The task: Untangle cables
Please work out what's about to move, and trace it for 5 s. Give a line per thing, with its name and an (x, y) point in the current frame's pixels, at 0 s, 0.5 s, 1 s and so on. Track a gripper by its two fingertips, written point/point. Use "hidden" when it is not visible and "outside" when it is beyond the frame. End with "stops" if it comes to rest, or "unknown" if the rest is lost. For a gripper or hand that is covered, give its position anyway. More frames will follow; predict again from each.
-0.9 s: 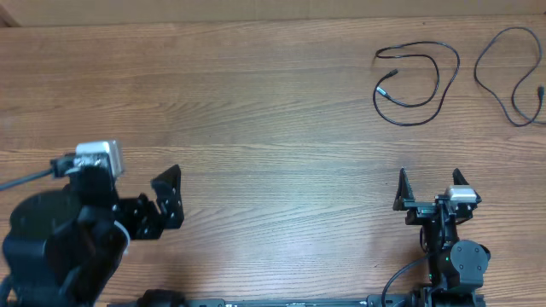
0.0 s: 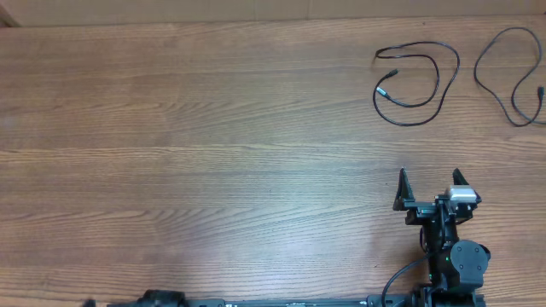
robot's left gripper: (97, 300)/(159, 305) outside outside outside (97, 226)/(156, 227) (136, 176)/(183, 173) (145, 172)/(190, 170) (152, 180)/(197, 179) (153, 180)/(198, 180) (139, 182)/(185, 178) (138, 183)/(184, 178)

